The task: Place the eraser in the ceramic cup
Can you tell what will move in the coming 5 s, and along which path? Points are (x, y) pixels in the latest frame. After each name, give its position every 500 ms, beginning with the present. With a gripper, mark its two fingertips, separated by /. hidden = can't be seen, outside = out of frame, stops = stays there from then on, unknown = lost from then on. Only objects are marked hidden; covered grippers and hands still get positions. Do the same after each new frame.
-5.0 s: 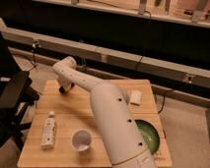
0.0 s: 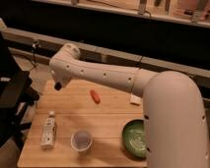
black eraser: (59, 86) (60, 88) (61, 91) (63, 93) (64, 96) (65, 99) (67, 101) (68, 104) (70, 107) (71, 109) (72, 112)
robot's right gripper: (62, 85)/(60, 83) (64, 86)/(62, 84) (66, 87)/(64, 86) (68, 90)/(66, 89) (71, 94)/(69, 93) (72, 97)/(70, 96) (72, 100)/(70, 99) (73, 103)/(71, 102) (73, 105)/(71, 104) (74, 108)/(72, 106) (75, 110)/(73, 108)

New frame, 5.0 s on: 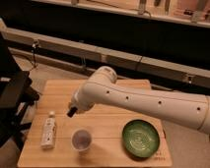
black eraser: (72, 112) (73, 113) (74, 115) (74, 117) (75, 118) (76, 120) (77, 121) (77, 123) (78, 125) (79, 126) (79, 128)
robot's right gripper: (75, 110)/(73, 108) (75, 112)/(73, 111) (76, 114)/(74, 113) (76, 117)/(74, 115) (77, 119)/(75, 117) (78, 121)/(76, 119) (79, 122)/(76, 121) (80, 125)/(77, 123) (80, 125)/(78, 124) stops

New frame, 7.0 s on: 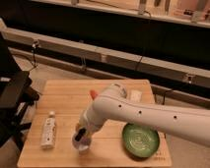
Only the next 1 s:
black eraser: (80, 135) (79, 139) (79, 141)
robot's right gripper: (82, 133)/(79, 131) (87, 142)/(71, 131) (90, 146)/(67, 131)

